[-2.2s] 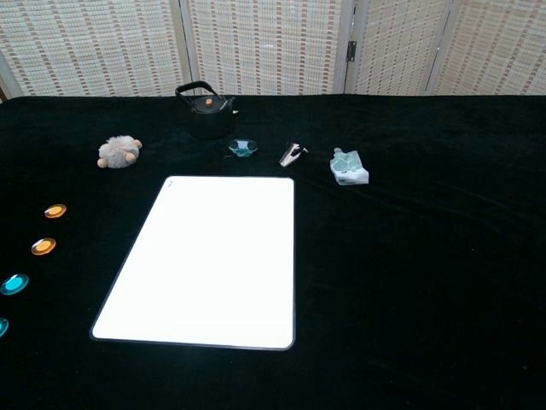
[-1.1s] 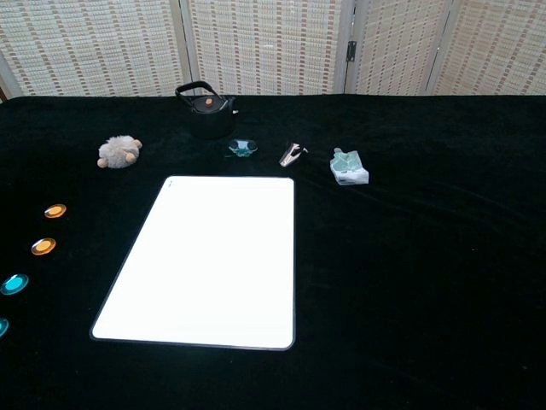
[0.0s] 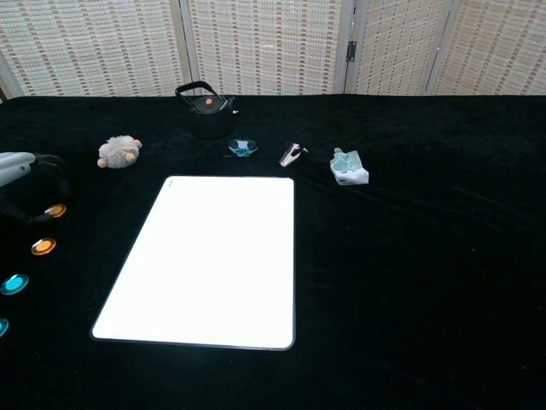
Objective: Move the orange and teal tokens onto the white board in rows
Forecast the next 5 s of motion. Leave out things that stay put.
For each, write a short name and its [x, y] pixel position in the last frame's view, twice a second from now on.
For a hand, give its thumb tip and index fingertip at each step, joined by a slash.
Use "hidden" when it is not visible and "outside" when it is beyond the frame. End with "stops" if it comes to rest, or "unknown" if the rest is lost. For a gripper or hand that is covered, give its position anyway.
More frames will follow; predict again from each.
orange round token: [55, 211] [55, 212] [55, 210] [88, 195] [139, 204] [178, 217] stops
orange round token: [44, 247] [44, 247] [44, 247] [44, 247] [44, 247] [44, 247] [44, 247] [44, 247] [44, 247] [44, 246] [65, 224]
five-fingered robot hand: [52, 216]/[66, 193] [56, 220]/[66, 203] [57, 218]/[66, 203] [89, 204]/[100, 190] [137, 209]/[156, 187] [160, 220]/[185, 190] [93, 225]/[113, 203] [52, 251]/[71, 227] [46, 257]/[62, 235] [42, 256]/[57, 237] [63, 233]/[78, 216]

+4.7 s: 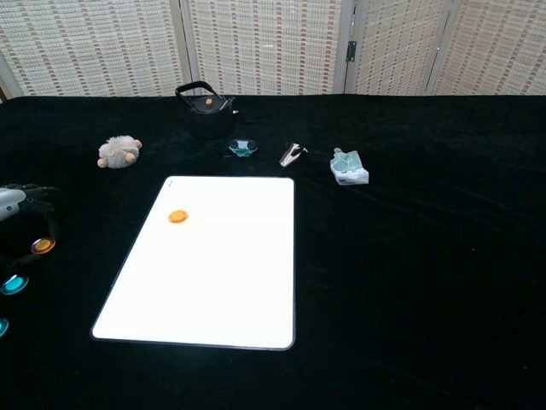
orange round token: [44, 246] [86, 213] [169, 205] [205, 208] [206, 218] stops
five-fingered robot hand: [41, 255]/[55, 237] [84, 222]/[99, 205] [167, 214]/[181, 201] [204, 217]/[218, 205] [204, 215]/[227, 193] [108, 202]/[125, 187] [45, 254]/[67, 236] [10, 284]/[36, 258] [4, 293]/[28, 269] [3, 296]/[23, 273] [9, 288]/[27, 266]

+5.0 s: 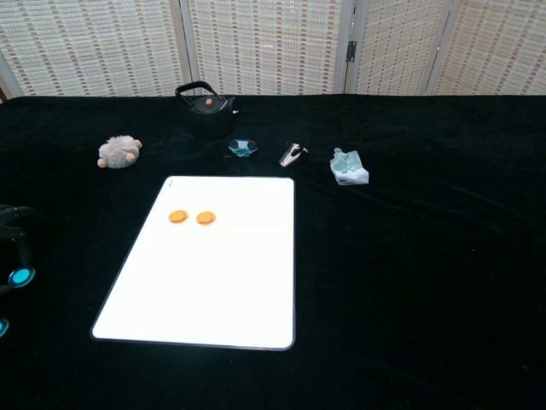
teal round token: [21, 277] [90, 232] [164, 244] [163, 264] stops
teal round token: [1, 328] [1, 328] [1, 328] [1, 328] [1, 328] [1, 328] [1, 328] [1, 328] [1, 328] [8, 296] [112, 246]
five-fingered robot hand: [9, 288]/[27, 266] [79, 242]/[97, 224] [154, 253]/[171, 235] [138, 262]/[162, 239] [82, 256]/[109, 232] [8, 308]/[43, 278] [0, 337]/[16, 307] [0, 343]/[15, 312] [0, 343]/[11, 319] [0, 311]/[23, 289] [106, 259]/[128, 241]

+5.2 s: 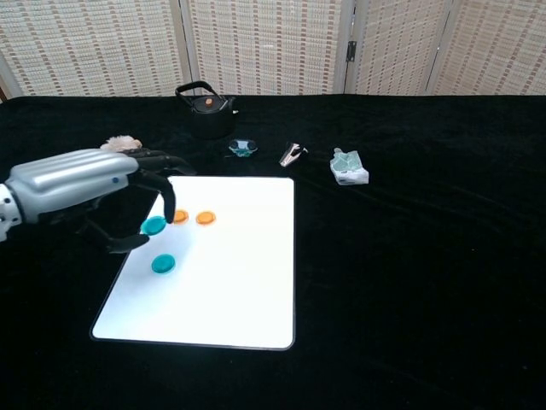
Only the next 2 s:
teal round token: [154, 225] [204, 249] [197, 260] [199, 265] [199, 265]
five-fingered robot hand: [148, 238]/[170, 222] [198, 261]/[218, 246] [192, 271]/[213, 256] [177, 255]/[203, 233] [125, 184]/[148, 146]

